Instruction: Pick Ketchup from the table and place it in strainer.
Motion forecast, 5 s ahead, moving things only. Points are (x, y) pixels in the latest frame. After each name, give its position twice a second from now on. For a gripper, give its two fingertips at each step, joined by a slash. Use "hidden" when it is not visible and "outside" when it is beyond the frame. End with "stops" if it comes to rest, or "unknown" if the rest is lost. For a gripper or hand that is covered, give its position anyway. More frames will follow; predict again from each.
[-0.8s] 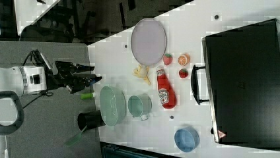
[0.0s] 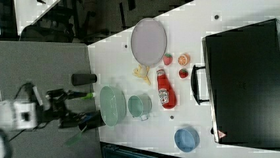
red ketchup bottle: (166, 89) (166, 89) (166, 89) (166, 90) (166, 90) (161, 90) (150, 91) (122, 97) (112, 100) (102, 103) (93, 105)
robot gripper: (100, 113)/(91, 95) (122, 102)/(115, 91) (144, 91)/(138, 87) (160, 89)/(155, 88) (172, 93)/(167, 92) (172, 94)/(167, 93) (161, 95)/(157, 94) (134, 101)/(130, 100) (122, 105)/(119, 103) (112, 108)/(109, 106) (101, 111)/(99, 109)

